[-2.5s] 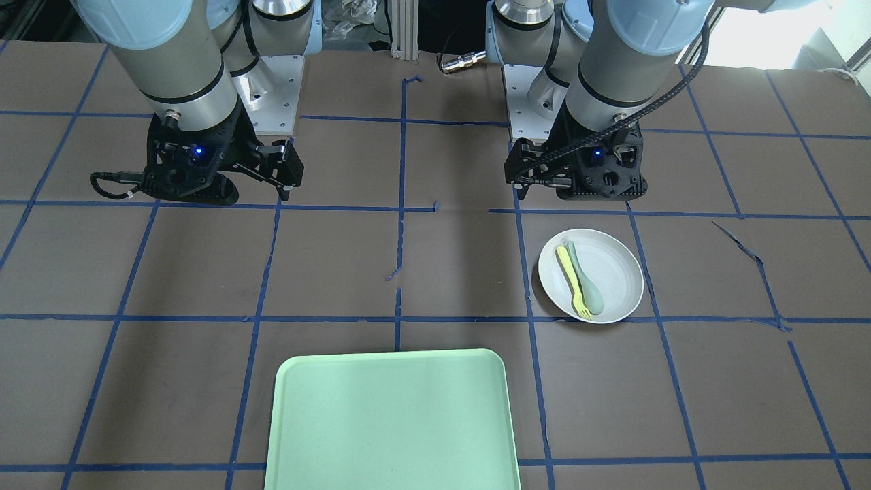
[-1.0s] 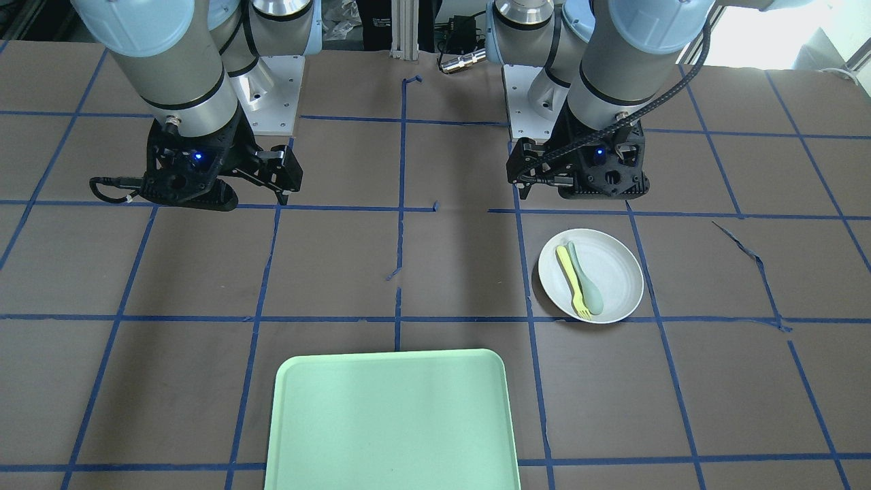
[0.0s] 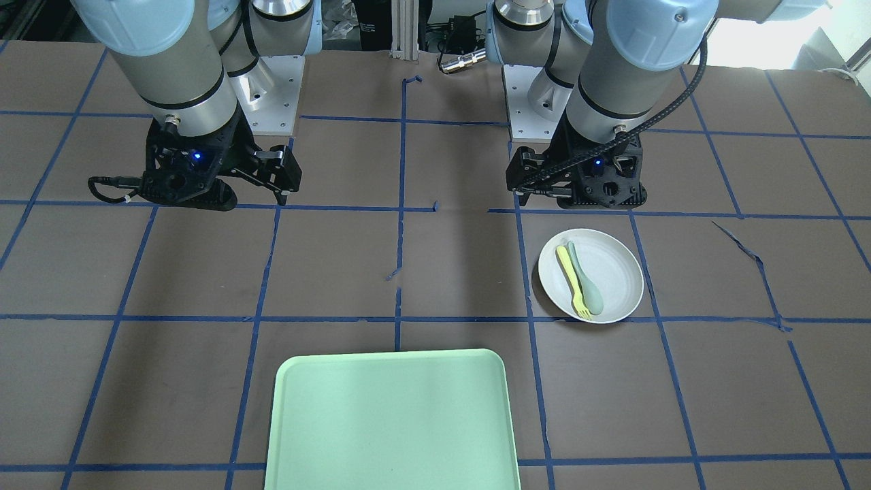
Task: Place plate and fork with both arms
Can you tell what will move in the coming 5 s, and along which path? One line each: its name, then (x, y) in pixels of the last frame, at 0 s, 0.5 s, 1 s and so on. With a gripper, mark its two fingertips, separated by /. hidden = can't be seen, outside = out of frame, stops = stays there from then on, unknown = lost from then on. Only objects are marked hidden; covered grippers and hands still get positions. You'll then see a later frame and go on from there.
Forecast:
white round plate: (591, 275) (591, 275) (591, 275) (591, 274) (593, 273) (594, 272) (582, 296) (565, 325) (518, 371) (435, 418) (396, 430)
yellow plastic fork: (572, 280) (572, 280) (572, 280) (572, 280) (574, 279) (575, 278) (561, 301) (543, 330) (496, 376) (414, 425) (376, 439)
pale green spoon: (585, 279) (585, 279) (585, 279) (586, 278) (588, 277) (589, 275) (576, 296) (560, 322) (513, 365) (432, 412) (394, 427)
robot's left gripper: (587, 202)/(526, 203) (652, 224)/(597, 229) (681, 255)/(638, 259) (655, 262)/(621, 263) (641, 260)/(613, 259) (636, 259)/(622, 259) (646, 267)/(643, 266) (649, 289)/(647, 289) (569, 359)/(567, 359) (485, 407)/(483, 408) (449, 415)/(447, 416)

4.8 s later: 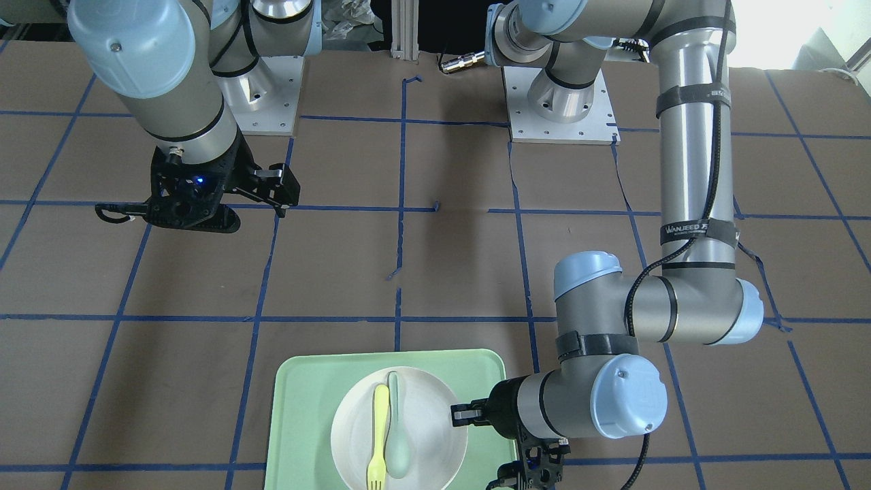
robot's left gripper: (459, 414)/(457, 414) (444, 417)/(442, 417) (446, 416)/(442, 417) (487, 419)/(456, 418) (590, 370)/(532, 362) (601, 345)/(544, 337) stops
robot's right gripper: (281, 211)/(216, 205) (281, 212)/(216, 206) (281, 213)/(216, 208) (284, 264)/(218, 259) (307, 367)/(244, 364) (364, 421)/(327, 419) (380, 418)/(351, 417) (380, 417)/(355, 417) (380, 416)/(356, 416) (372, 415)/(363, 415) (370, 416)/(364, 415)

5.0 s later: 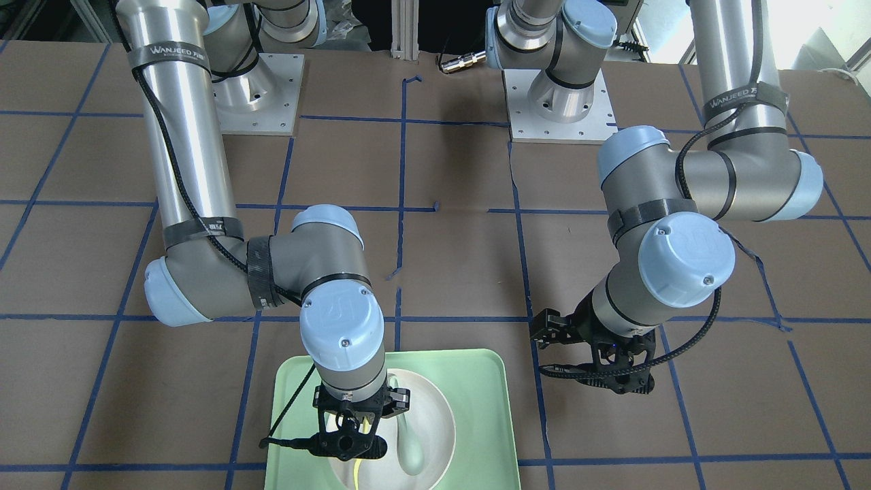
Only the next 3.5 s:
yellow plastic fork: (361, 440) (325, 440) (301, 440) stops
robot's left gripper: (600, 351)/(544, 343) (613, 352)/(556, 345) (612, 348)/(555, 340) (613, 346)/(556, 338) (617, 326)/(558, 318) (606, 271)/(546, 270) (591, 236)/(530, 235) (604, 237)/(541, 238)
robot's right gripper: (368, 416)/(362, 416) (318, 422)/(312, 422) (312, 411)/(306, 411) (324, 408)/(283, 411) (306, 369)/(243, 372) (276, 266)/(207, 266) (284, 220)/(214, 220) (288, 201)/(218, 202)

